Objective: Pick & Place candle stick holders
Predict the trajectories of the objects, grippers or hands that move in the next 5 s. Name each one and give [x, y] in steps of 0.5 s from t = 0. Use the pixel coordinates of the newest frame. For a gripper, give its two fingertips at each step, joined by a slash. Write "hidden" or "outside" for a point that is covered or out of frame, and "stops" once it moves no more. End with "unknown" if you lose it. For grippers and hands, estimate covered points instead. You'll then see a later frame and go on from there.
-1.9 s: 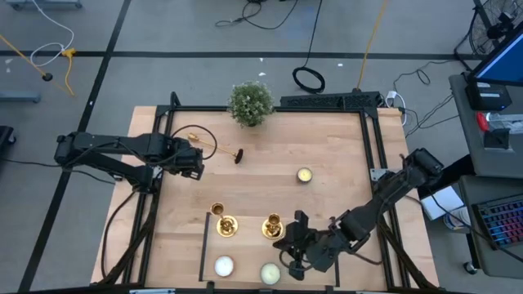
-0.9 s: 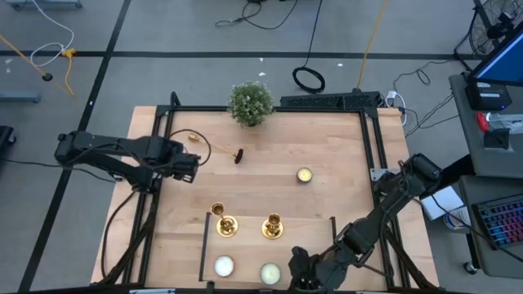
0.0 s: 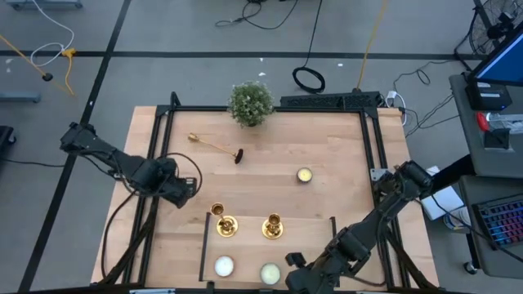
robot's left gripper: [171, 189]/[179, 189] [169, 218]/[176, 220] [190, 292]/outside outside outside outside outside [250, 292]/[250, 292] [233, 269]/[233, 269] [231, 290]/[231, 290] outside
robot's right gripper: outside [292, 292]/[292, 292] [290, 282]/[290, 282] stops

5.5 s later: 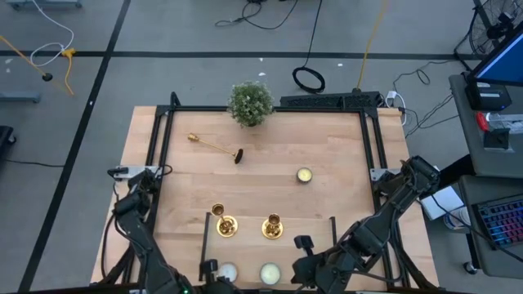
robot's left gripper: outside [233, 289]/[233, 289] [232, 287]/[232, 287] [230, 285]/[230, 285] outside outside [258, 292]/[258, 292] [261, 290]/[261, 290] [262, 290]/[262, 290] [264, 287]/[264, 287] [263, 285]/[263, 285]
robot's right gripper: [292, 283]/[292, 283] [292, 283]/[292, 283] [292, 283]/[292, 283] [292, 283]/[292, 283] outside outside [282, 290]/[282, 290] stops

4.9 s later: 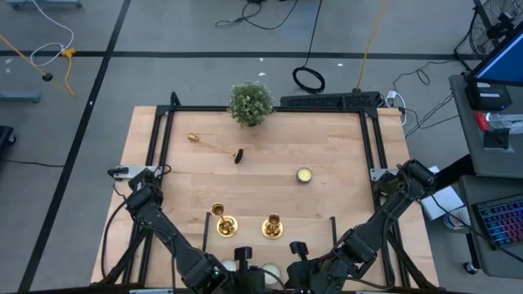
robot's left gripper: [263, 285]/[263, 285] [264, 282]/[264, 282] [263, 284]/[263, 284] [260, 283]/[260, 283] [253, 262]/[253, 262] [217, 206]/[217, 206] [211, 159]/[211, 160] [219, 139]/[219, 139] [221, 132]/[221, 132] [222, 142]/[222, 142] [230, 152]/[230, 152]
robot's right gripper: [285, 288]/[285, 288] [285, 288]/[285, 288] [285, 288]/[285, 288] [288, 283]/[288, 283] [285, 256]/[285, 256] [292, 182]/[292, 182] [306, 145]/[306, 145] [309, 154]/[309, 153] [305, 160]/[309, 152] [305, 172]/[307, 155] [301, 180]/[305, 164]

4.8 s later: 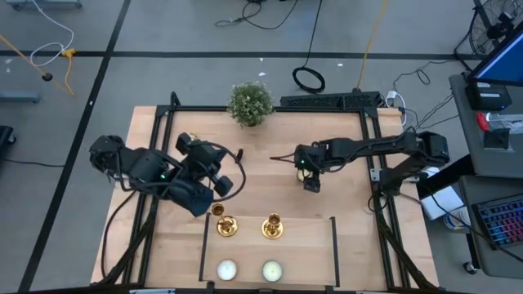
yellow candle in glass jar: [304, 176] [304, 176] [304, 176] [304, 176] [304, 176] [302, 172] [301, 168] [297, 154] [302, 207] [308, 260] [306, 281]
robot's left gripper: [227, 150]/[227, 150] [231, 153]/[231, 153] [230, 155]/[230, 155] [230, 155]/[230, 155] [232, 155]/[232, 155] [232, 155]/[232, 155] [232, 155]/[232, 155] [225, 157]/[225, 157] [192, 158]/[192, 158] [187, 185]/[187, 185] [187, 190]/[187, 190]
robot's right gripper: [304, 178]/[308, 163] [297, 180]/[303, 165] [299, 180]/[306, 166] [300, 180]/[308, 166] [303, 183]/[311, 169] [301, 182]/[308, 169] [300, 180]/[307, 170] [289, 162]/[298, 153] [290, 173]/[293, 162] [307, 274]/[301, 260] outside/[302, 288]

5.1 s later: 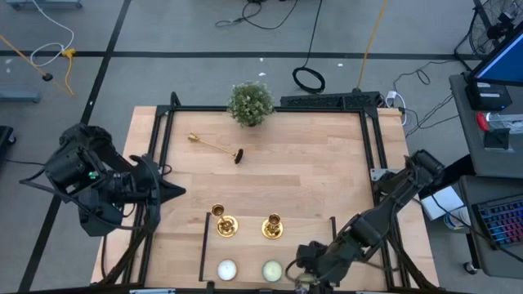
yellow candle in glass jar: [305, 283] hidden hidden hidden hidden hidden hidden hidden hidden [309, 272] hidden
robot's left gripper: [187, 192]/[187, 192] [191, 204]/[191, 204] [193, 207]/[193, 207] [193, 207]/[193, 207] [193, 206]/[193, 206] [192, 207]/[192, 207] [192, 207]/[192, 207] [192, 207]/[192, 207] [195, 216]/[195, 216] [197, 218]/[197, 218] [193, 222]/[193, 222]
robot's right gripper: outside/[304, 283] outside/[309, 277] [310, 285]/[309, 264] [310, 285]/[309, 264] [307, 286]/[306, 264] [308, 288]/[308, 266] [309, 291]/[310, 265] [307, 286]/[309, 263] [308, 283]/[310, 260] [297, 268]/[301, 246] [293, 280]/[296, 264]

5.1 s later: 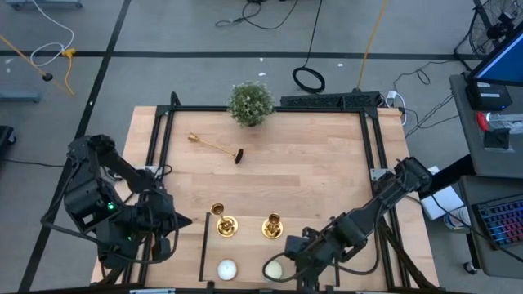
robot's left gripper: [193, 222]/[193, 222] [193, 222]/[193, 222] [192, 222]/[192, 222] [192, 221]/[192, 221] [192, 221]/[192, 221] [192, 220]/[192, 220] [192, 220]/[192, 220] [192, 220]/[192, 220] [199, 208]/[199, 208] [207, 186]/[207, 186] [199, 150]/[199, 150]
robot's right gripper: [295, 279]/[296, 266] [295, 272]/[295, 271] [296, 269]/[296, 269] [294, 272]/[294, 272] [296, 271]/[296, 271] [300, 274]/[300, 274] [300, 273]/[300, 273] [297, 238]/[297, 238] [313, 180]/[313, 180] [284, 135]/[284, 135] [275, 142]/[275, 142]

